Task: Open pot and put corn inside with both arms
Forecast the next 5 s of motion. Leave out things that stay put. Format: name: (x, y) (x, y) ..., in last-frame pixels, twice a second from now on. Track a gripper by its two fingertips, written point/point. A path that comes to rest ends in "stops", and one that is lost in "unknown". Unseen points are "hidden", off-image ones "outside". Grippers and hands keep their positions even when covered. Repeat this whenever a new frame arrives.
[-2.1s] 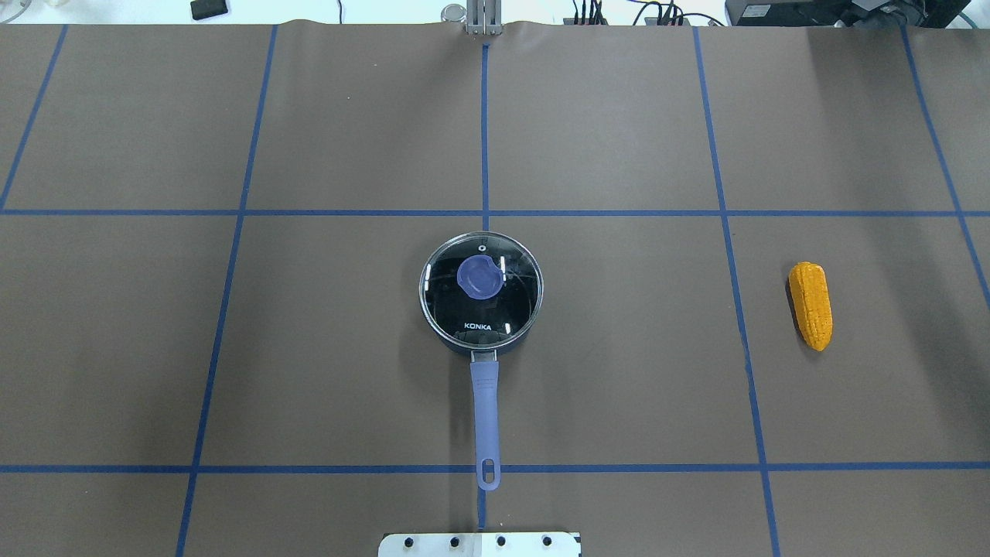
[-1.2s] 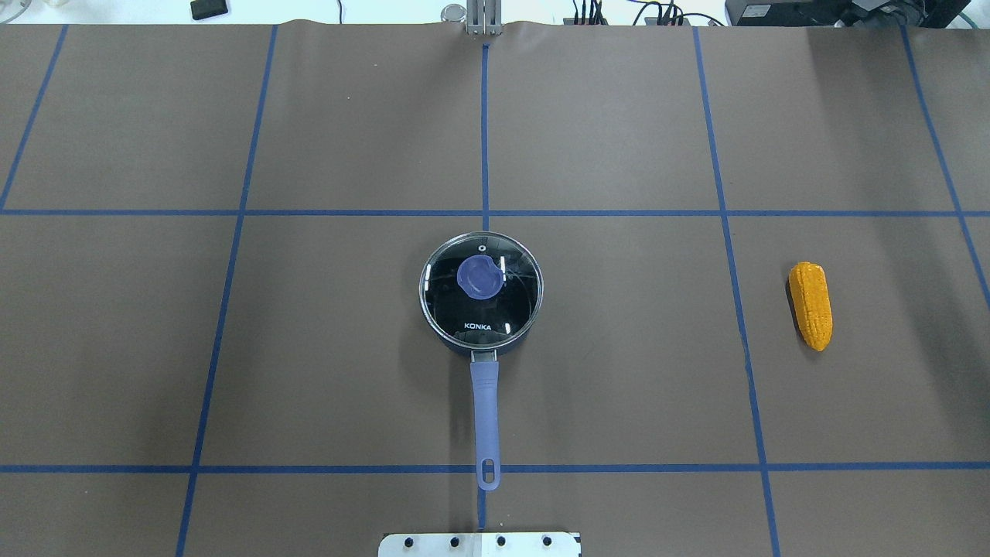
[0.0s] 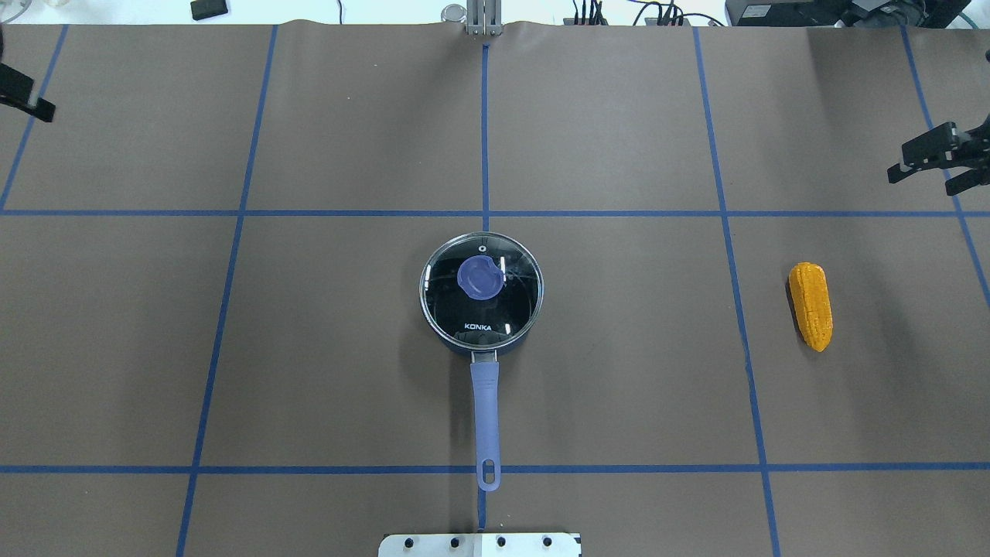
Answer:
yellow corn cob: (809, 305) (809, 305) (809, 305) (809, 305) (809, 305) (809, 305) (809, 305) (805, 305) (804, 304) (813, 292) (810, 275)
robot's left gripper: outside/(45, 113) (139, 130)/(203, 126) (238, 159)/(305, 149) (332, 204)/(401, 192) (396, 239)/(466, 229) (435, 257)/(503, 249) (444, 251)/(510, 244) (444, 250)/(509, 244) (440, 254)/(503, 250) (446, 270)/(509, 267) (457, 273)/(503, 271)
robot's right gripper: (891, 178)/(944, 188) (819, 213)/(874, 216) (793, 241)/(848, 240) (782, 267)/(837, 262) (797, 292)/(852, 285) (796, 297)/(850, 290) (793, 303)/(840, 297) (792, 303)/(822, 299) (792, 303)/(815, 299) (800, 288)/(824, 286) (801, 274)/(824, 272)

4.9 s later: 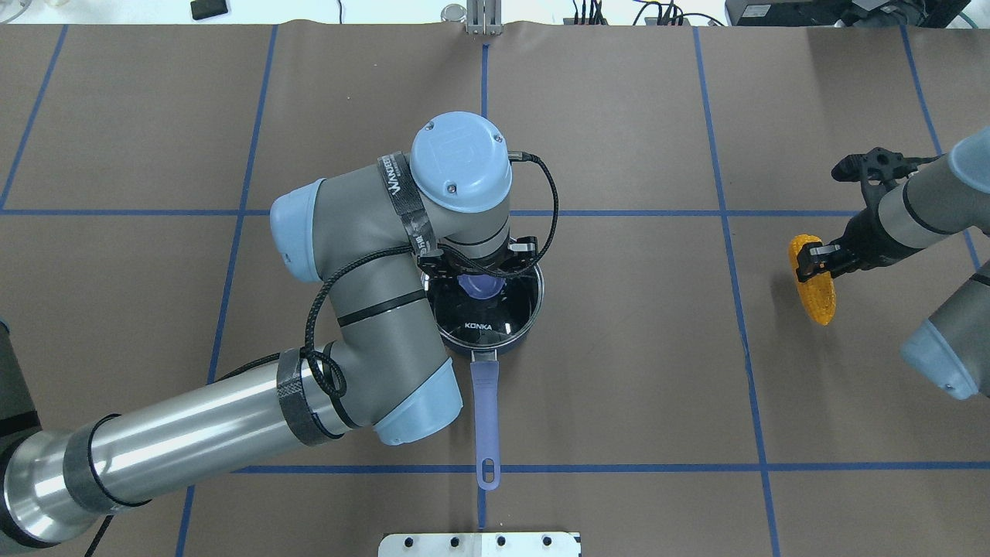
glass lid with blue knob: (481, 289) (484, 282) (431, 264) (323, 257) (216, 257) (140, 263) (108, 275) (92, 286) stops
yellow corn cob: (812, 278) (797, 250) (774, 230) (713, 238) (629, 260) (562, 283) (527, 294) (504, 300) stops
robot's left gripper: (454, 273)/(506, 271) (461, 268)/(505, 267) (400, 244)/(446, 245) (283, 235)/(327, 244) (185, 231)/(224, 242) (106, 238)/(142, 252) (70, 259)/(104, 273) (61, 266)/(95, 280) (62, 266)/(96, 281) (63, 265)/(98, 280) (54, 261)/(101, 281)
robot's right gripper: (801, 276)/(825, 274) (789, 250)/(813, 249) (760, 224)/(786, 224) (702, 222)/(730, 225) (613, 245)/(642, 251) (548, 267)/(577, 273) (507, 283)/(536, 289) (493, 281)/(522, 288) stops

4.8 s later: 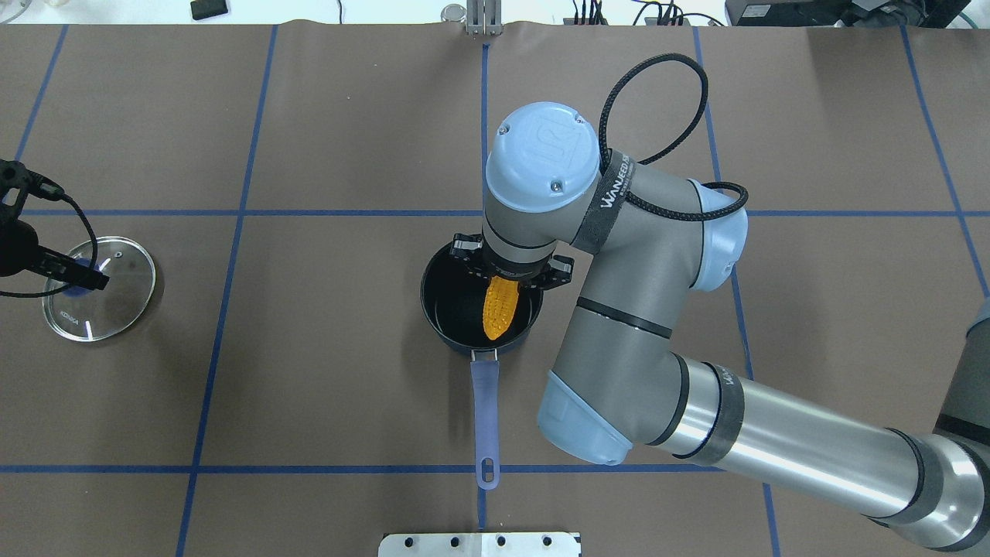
robot's left gripper: (58, 262)/(101, 280) (54, 261)/(101, 282) (54, 262)/(100, 283) (49, 257)/(96, 278) (4, 237)/(50, 259) outside outside outside outside outside outside
robot's right gripper: (492, 280)/(520, 286) (489, 277)/(516, 283) (483, 279)/(514, 285) (470, 274)/(532, 285) (538, 204)/(600, 211) (688, 113)/(752, 112) (826, 86)/(890, 82) (959, 115)/outside outside outside outside

